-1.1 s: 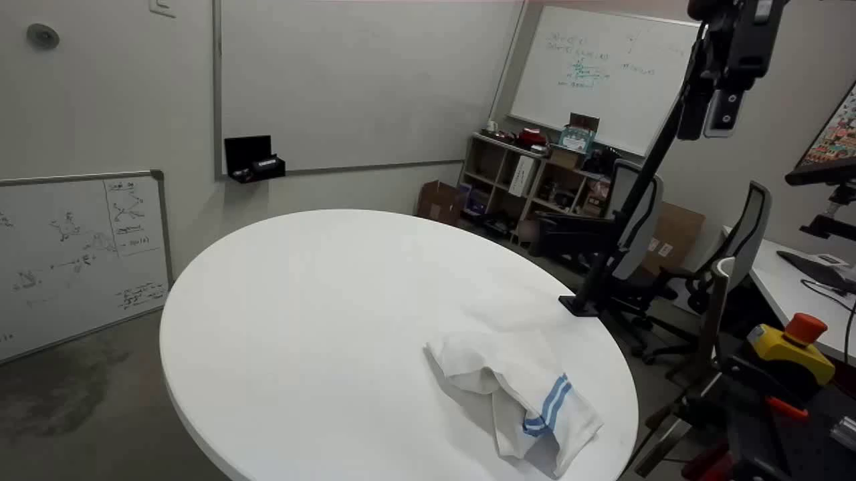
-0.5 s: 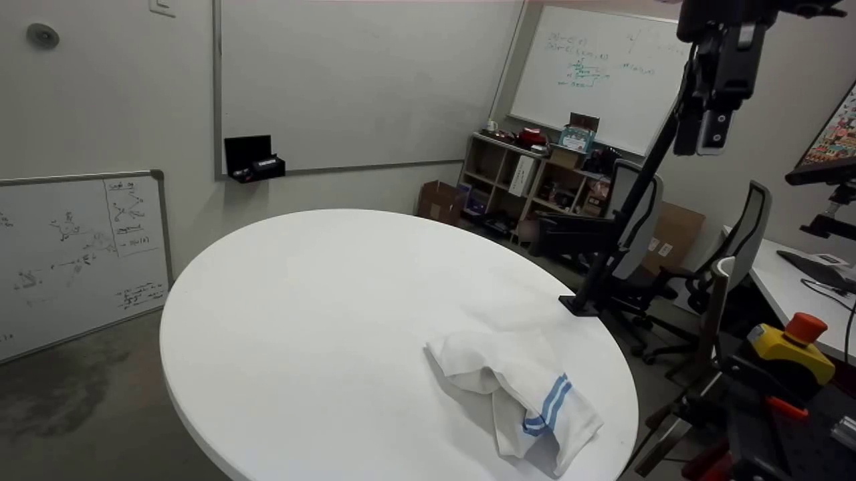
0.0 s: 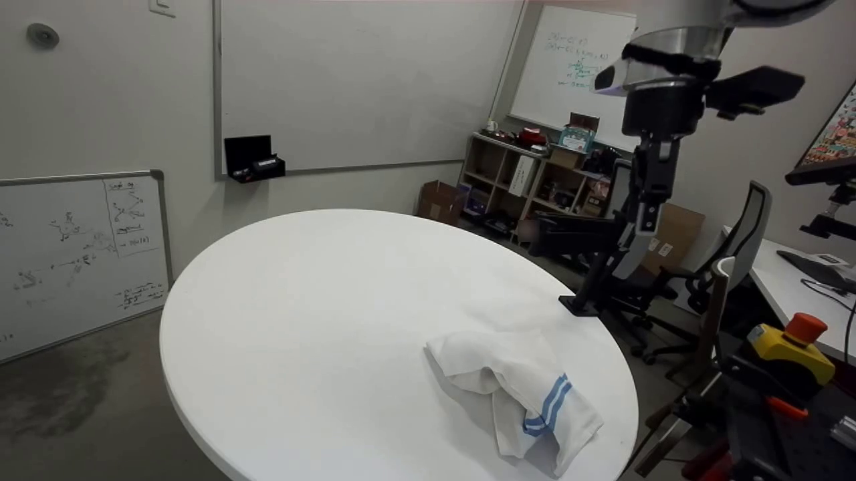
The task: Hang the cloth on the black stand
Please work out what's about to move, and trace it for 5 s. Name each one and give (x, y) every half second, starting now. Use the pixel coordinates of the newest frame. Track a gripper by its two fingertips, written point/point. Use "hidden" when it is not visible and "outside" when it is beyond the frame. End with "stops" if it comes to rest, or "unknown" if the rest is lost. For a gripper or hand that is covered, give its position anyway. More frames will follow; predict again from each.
white cloth with blue stripes: (519, 397) (519, 397) (519, 397) (519, 397) (519, 397) (519, 394) (526, 378) (532, 361) (544, 332) (566, 280) (596, 211)
gripper: (635, 223)/(645, 236) (597, 286)/(597, 309) (585, 330)/(582, 358) (566, 350)/(565, 383) (552, 366)/(551, 402) (543, 384)/(541, 403) (540, 393)/(539, 396) (547, 376)/(546, 378) (563, 309)/(562, 311) (589, 262)/(587, 263) (636, 197)/(635, 197)

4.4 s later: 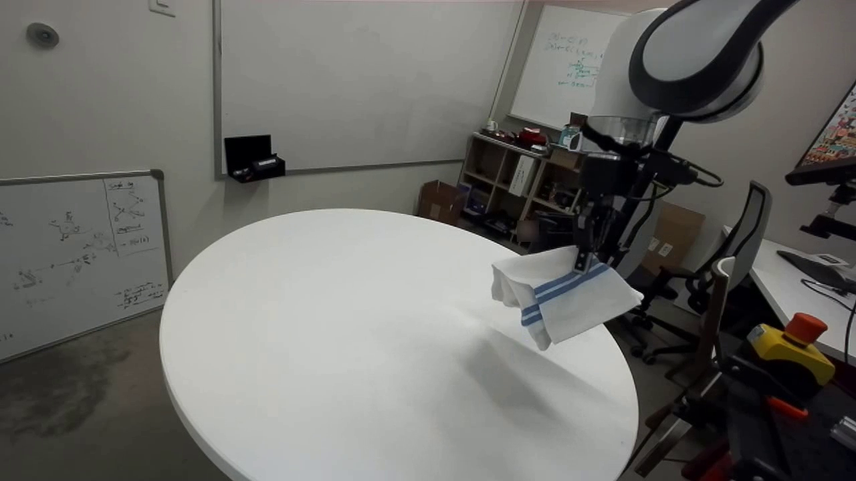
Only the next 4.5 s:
white cloth with blue stripes: (560, 294) (590, 225) (619, 156) (628, 132) (619, 145) (600, 179) (590, 208) (586, 229) (582, 241) (582, 243)
gripper: (581, 273)/(579, 274) (628, 212)/(627, 212) (655, 132)/(653, 131) (658, 102)/(657, 101) (635, 133)/(633, 132) (612, 172)/(610, 172) (604, 198)/(602, 198) (612, 211)/(597, 210) (621, 213)/(597, 212) (623, 216)/(600, 215)

